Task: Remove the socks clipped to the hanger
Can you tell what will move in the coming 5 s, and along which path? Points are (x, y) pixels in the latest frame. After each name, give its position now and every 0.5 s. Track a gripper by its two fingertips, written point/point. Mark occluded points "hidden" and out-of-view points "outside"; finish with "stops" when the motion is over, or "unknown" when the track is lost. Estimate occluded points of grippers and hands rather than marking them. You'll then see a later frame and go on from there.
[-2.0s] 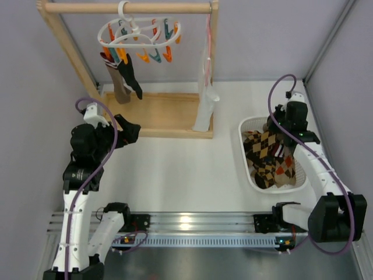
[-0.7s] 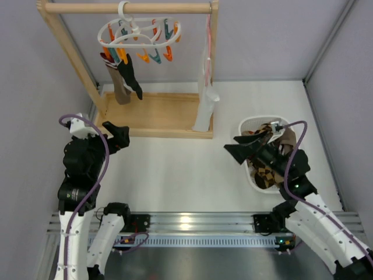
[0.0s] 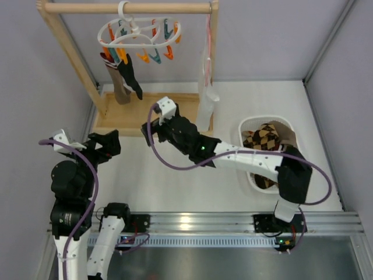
black sock: (129, 76) (129, 76) (129, 75) (136, 79) (147, 88) (155, 96) (154, 97) (151, 98) stops
brown sock with striped cuff: (118, 80) (118, 80) (118, 80) (120, 80) (123, 86) (128, 99) (131, 102) (130, 100) (130, 102) stops
robot's left gripper: (95, 138)/(116, 130) (106, 148)/(126, 140) (109, 148)/(129, 141) (109, 148)/(129, 141) (101, 103)/(123, 94) (124, 64)/(143, 52) (126, 64)/(143, 52) (129, 65)/(145, 53) (126, 68)/(141, 55) (128, 62)/(141, 51) (133, 64)/(147, 55)
robot's right gripper: (143, 129)/(162, 116) (137, 105)/(151, 95) (132, 94)/(139, 88) (142, 99)/(142, 99) (156, 98)/(156, 98) (159, 110)/(159, 110) (155, 111)/(155, 111) (150, 112)/(150, 112) (147, 115)/(147, 115) stops

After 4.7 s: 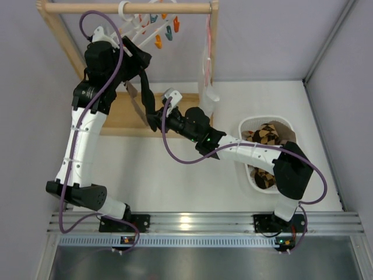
black sock: (148, 99) (149, 99) (154, 126) (187, 138) (246, 142) (266, 150) (274, 157) (279, 159) stops
robot's left gripper: (136, 65)/(149, 55) (135, 60)/(146, 53) (140, 58)/(145, 55) (138, 70)/(156, 61) (129, 118)/(147, 111) (112, 131)/(134, 128) (94, 139)/(118, 133) (81, 155)/(103, 143) (86, 157)/(107, 145) (88, 155)/(109, 143) (96, 110)/(119, 100)
robot's right gripper: (147, 115)/(147, 115) (147, 115)/(147, 115) (151, 125)/(151, 125) (187, 135)/(187, 135) (252, 137)/(252, 137) (264, 141)/(282, 149) (240, 132)/(256, 133) (165, 146)/(179, 134) (138, 129)/(152, 120) (137, 120)/(137, 120) (143, 127)/(143, 127)

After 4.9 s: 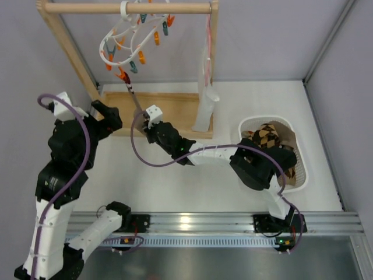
brown sock with striped cuff: (136, 105) (137, 108) (134, 111) (130, 113) (129, 114) (138, 146) (177, 150) (242, 158) (269, 158) (279, 156) (277, 155)
robot's left gripper: (94, 119)/(117, 108) (108, 84)/(132, 75) (115, 81)/(137, 74) (112, 77)/(131, 71) (116, 75)/(132, 71) (120, 73)/(126, 71) (105, 95)/(130, 87) (104, 146)/(126, 137) (104, 152)/(125, 143) stops
robot's right gripper: (143, 127)/(143, 127) (139, 133)/(139, 133) (131, 135)/(131, 135) (128, 140)/(128, 140) (128, 141)/(128, 141) (138, 148)/(138, 148) (181, 148)/(181, 148) (245, 148)/(245, 148) (273, 147)/(273, 147) (280, 138)/(280, 138) (264, 142)/(269, 143)

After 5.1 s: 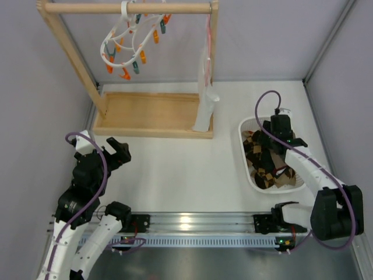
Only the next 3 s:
robot's left gripper: (106, 153)/(126, 144) (106, 152)/(126, 144) (101, 150)/(123, 142) (110, 148)/(132, 143) (108, 149)/(130, 145) (111, 144)/(134, 145) (111, 145)/(134, 147)
robot's right gripper: (261, 139)/(271, 141) (262, 128)/(284, 133) (269, 129)/(292, 132) (282, 139)/(310, 139) (298, 150)/(328, 151) (303, 155)/(333, 156) (304, 156)/(335, 158)

